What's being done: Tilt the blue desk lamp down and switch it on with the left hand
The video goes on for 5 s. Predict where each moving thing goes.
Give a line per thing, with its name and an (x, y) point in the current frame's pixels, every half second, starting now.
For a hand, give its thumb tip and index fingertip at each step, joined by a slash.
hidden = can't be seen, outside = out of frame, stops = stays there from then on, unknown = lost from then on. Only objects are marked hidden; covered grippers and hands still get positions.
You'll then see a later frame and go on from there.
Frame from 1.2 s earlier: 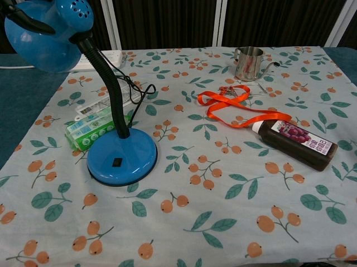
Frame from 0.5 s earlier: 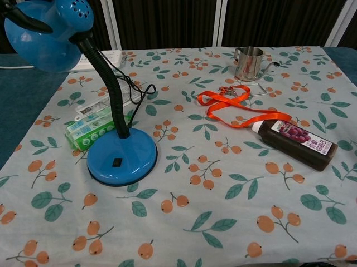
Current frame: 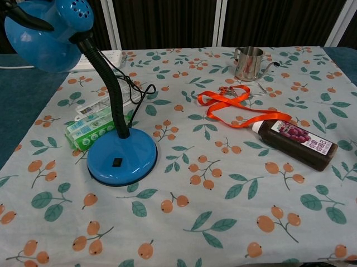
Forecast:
left robot hand: (53, 29)/(56, 0) (59, 16)/(59, 0) (41, 32)/(39, 0) (35, 81)/(42, 60) (32, 113)/(58, 85) (30, 150)/(69, 118) (55, 168)/(90, 140) (76, 178)/(110, 154) (85, 183)/(119, 162) (85, 185)/(119, 164) (84, 192)/(118, 166)

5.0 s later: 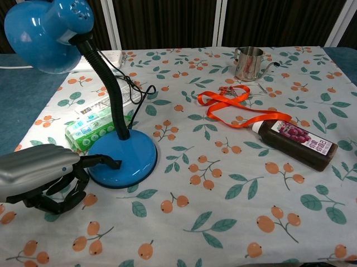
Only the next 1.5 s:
left robot hand: (84, 192)/(118, 166) (81, 185)/(117, 157) (73, 170)/(112, 118) outside

